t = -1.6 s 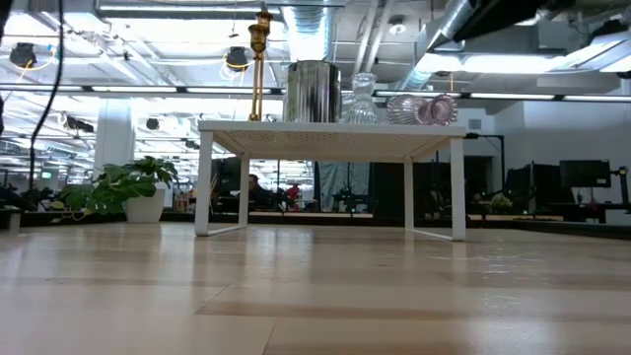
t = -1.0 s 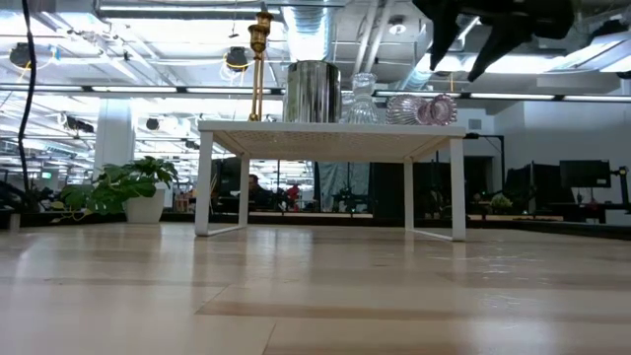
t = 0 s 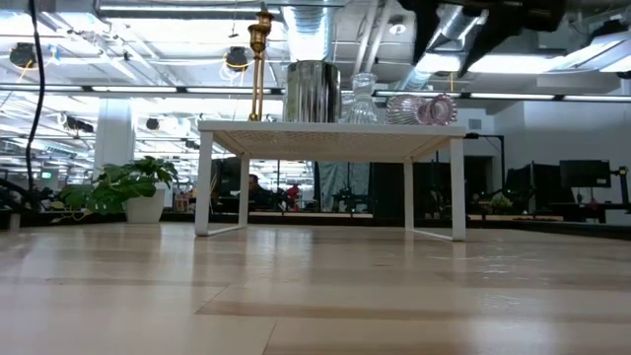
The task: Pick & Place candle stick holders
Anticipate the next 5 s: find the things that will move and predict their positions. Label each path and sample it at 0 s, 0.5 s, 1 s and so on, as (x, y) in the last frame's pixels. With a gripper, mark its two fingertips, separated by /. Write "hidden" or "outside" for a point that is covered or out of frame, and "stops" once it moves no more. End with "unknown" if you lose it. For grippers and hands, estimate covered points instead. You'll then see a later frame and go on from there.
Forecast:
pink ribbed glass candlestick holder: (421, 110) (421, 110) (421, 110) (421, 110) (421, 110) (421, 110) (421, 108) (422, 107) (428, 87) (435, 64) (431, 78)
right gripper: (413, 67)/(458, 77) (426, 61)/(457, 70) (438, 55)/(456, 63) (438, 61)/(445, 73) (447, 78)/(451, 98) (439, 78)/(443, 98) (442, 81)/(446, 95) (444, 84)/(450, 92) (451, 61)/(457, 65) (455, 29)/(461, 31) (445, 41)/(452, 43)

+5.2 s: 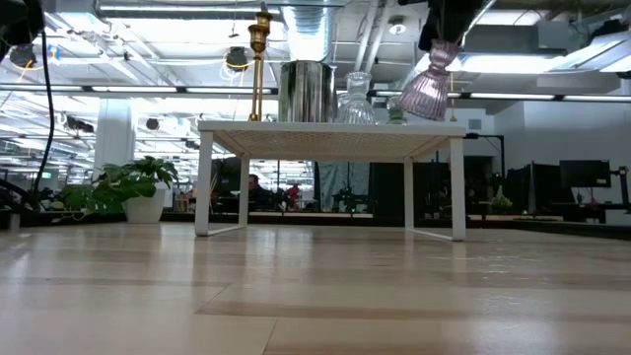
pink ribbed glass candlestick holder: (429, 83) (427, 89) (427, 95) (425, 97) (416, 100) stops
right gripper: (441, 46)/(448, 48) (440, 55)/(448, 57) (438, 63)/(446, 65) (424, 68)/(432, 70) (413, 75)/(423, 78) (405, 65)/(411, 70) outside outside outside (491, 59)/(485, 76) (489, 73)/(484, 89)

